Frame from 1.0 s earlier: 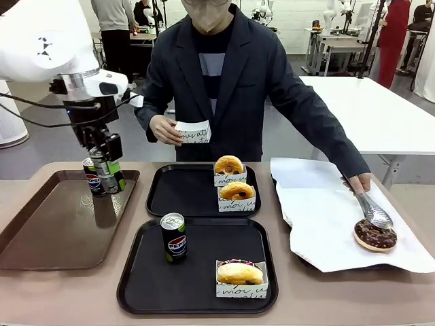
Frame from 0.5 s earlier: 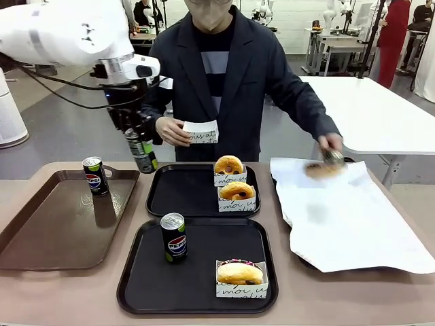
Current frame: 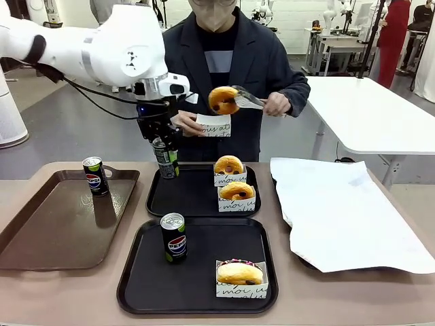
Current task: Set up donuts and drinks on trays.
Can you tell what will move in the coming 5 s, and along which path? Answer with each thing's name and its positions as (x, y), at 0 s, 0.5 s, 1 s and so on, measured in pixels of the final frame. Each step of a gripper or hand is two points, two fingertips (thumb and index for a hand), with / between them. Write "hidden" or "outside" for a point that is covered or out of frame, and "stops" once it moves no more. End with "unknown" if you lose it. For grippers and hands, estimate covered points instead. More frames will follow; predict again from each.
black Pepsi can: (166, 158) (173, 175) (161, 181) (67, 214) (55, 216) (59, 212) (112, 168) (139, 164) (158, 172) (169, 180) (169, 182)
chocolate glazed donut: (224, 101) (216, 113) (225, 130) (232, 199) (235, 224) (235, 230) stops
white printed paper box: (213, 126) (217, 124) (227, 139) (235, 209) (235, 231) (235, 235) stops
metal tongs: (254, 101) (247, 108) (279, 97) (283, 106) (283, 105) (275, 106) (261, 104) (259, 106) (261, 109) (266, 113) (270, 117)
hand on the left: (198, 117)/(204, 128) (202, 117)/(206, 126) (209, 132)/(214, 141) (215, 193)/(217, 213) (218, 213)/(216, 233) (186, 158)/(183, 165) outside outside outside outside outside
hand on the right: (262, 101)/(265, 112) (260, 100)/(258, 112) (279, 107)/(275, 117) (279, 113)/(271, 122) (279, 113)/(270, 121) (269, 117)/(261, 123) (256, 118)/(247, 122) (255, 120)/(245, 125) (257, 122)/(247, 128) (261, 124)/(250, 130) (264, 125)/(252, 131)
robot's left gripper: (172, 160)/(159, 154) (179, 175)/(167, 169) (170, 182)/(158, 175) (81, 214)/(74, 201) (52, 221)/(45, 207) (59, 219)/(51, 206) (113, 170)/(102, 162) (164, 155)/(151, 148) (176, 168)/(163, 161) (178, 184)/(161, 173) (180, 173)/(160, 162)

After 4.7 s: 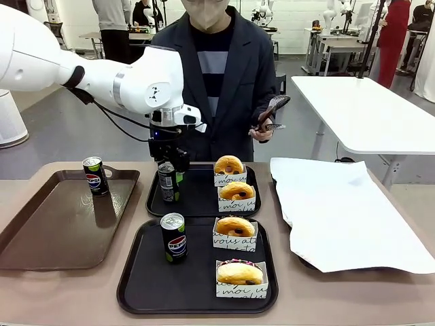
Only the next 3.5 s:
robot's left gripper: (178, 182)/(163, 173) (177, 167)/(156, 158) (162, 172)/(137, 164) (143, 181)/(117, 173) (144, 179)/(118, 173) (83, 170)/(71, 183) (30, 141)/(37, 170) (17, 143)/(28, 174)

